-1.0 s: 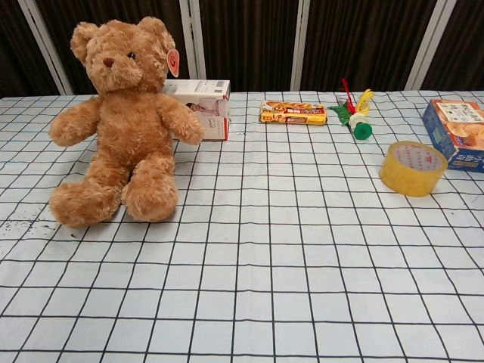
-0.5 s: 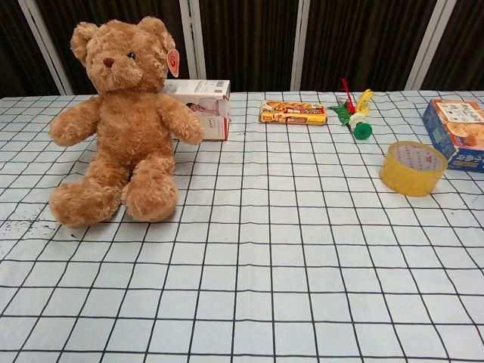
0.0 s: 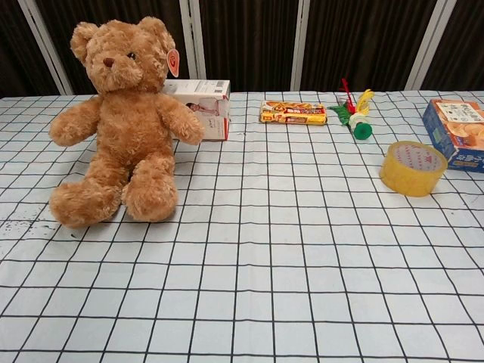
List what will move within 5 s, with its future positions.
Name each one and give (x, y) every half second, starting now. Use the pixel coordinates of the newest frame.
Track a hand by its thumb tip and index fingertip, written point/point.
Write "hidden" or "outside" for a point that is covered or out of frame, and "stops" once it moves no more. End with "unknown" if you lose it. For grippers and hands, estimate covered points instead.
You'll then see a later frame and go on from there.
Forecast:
black robot hand with orange thumb: outside outside outside (42, 132)/(46, 119) (75, 130)/(64, 115) (79, 119)/(74, 106) (76, 113)/(79, 104) (82, 119)/(77, 107) (73, 116)/(70, 106) (77, 109)/(76, 99) (80, 113)/(78, 102)

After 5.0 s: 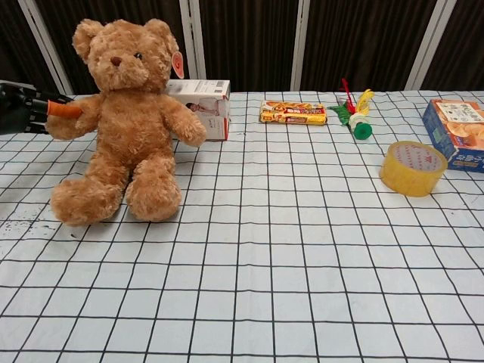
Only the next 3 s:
black robot hand with orange thumb: (80, 113)/(78, 102) (76, 129)/(73, 118) (84, 114)/(82, 104) (87, 124)/(82, 111) (85, 124)/(77, 103) (76, 119)/(68, 89) outside

